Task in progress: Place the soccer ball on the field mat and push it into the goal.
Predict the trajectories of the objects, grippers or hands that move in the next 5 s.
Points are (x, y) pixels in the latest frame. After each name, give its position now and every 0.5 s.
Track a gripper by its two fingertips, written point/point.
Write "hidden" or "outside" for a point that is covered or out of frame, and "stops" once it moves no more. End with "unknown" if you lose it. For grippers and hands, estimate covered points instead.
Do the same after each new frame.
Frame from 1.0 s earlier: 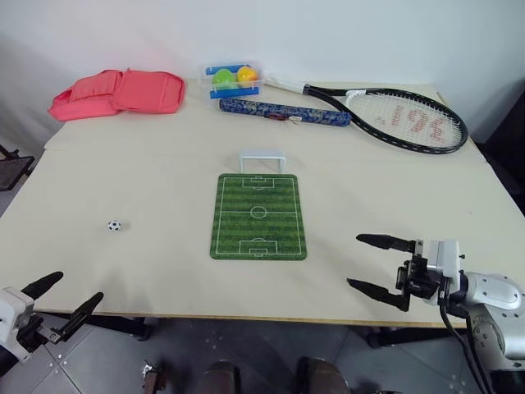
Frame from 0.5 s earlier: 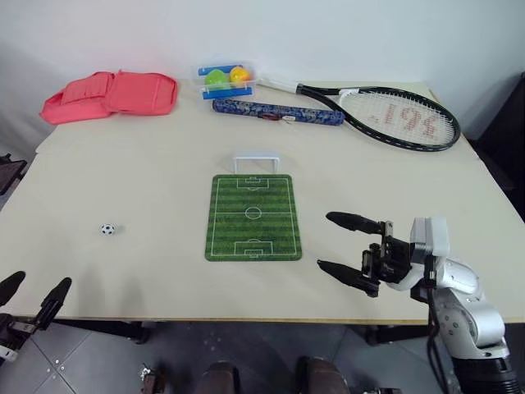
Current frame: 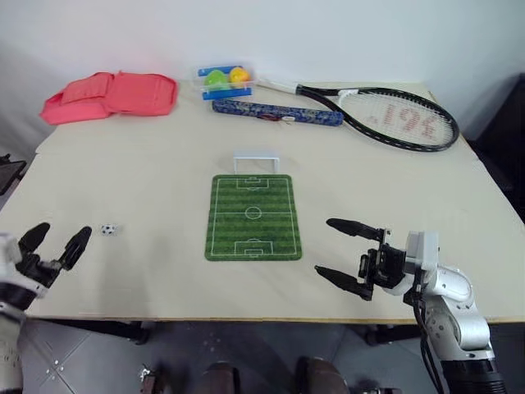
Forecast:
miniature soccer ball: (107, 229) (99, 234) (158, 240) (217, 247) (252, 247) (255, 244) (252, 244) (252, 244) (250, 245) (250, 245) (244, 204)
left gripper: (48, 224)/(89, 228) (92, 222)/(125, 227) (158, 230)/(179, 239) (224, 239)/(233, 251) (262, 241)/(266, 254) (266, 235)/(270, 254) (265, 228)/(271, 259) (202, 222)/(208, 245) (210, 277)/(212, 284) (257, 254)/(258, 260) (251, 207)/(254, 212)
right gripper: (326, 222)/(315, 267) (332, 232)/(319, 275) (342, 237)/(328, 282) (352, 242)/(337, 288) (357, 241)/(340, 286) (355, 239)/(336, 282) (349, 246)/(332, 291) (349, 244)/(336, 287) (355, 236)/(340, 280) (357, 231)/(340, 274) (364, 231)/(338, 268)

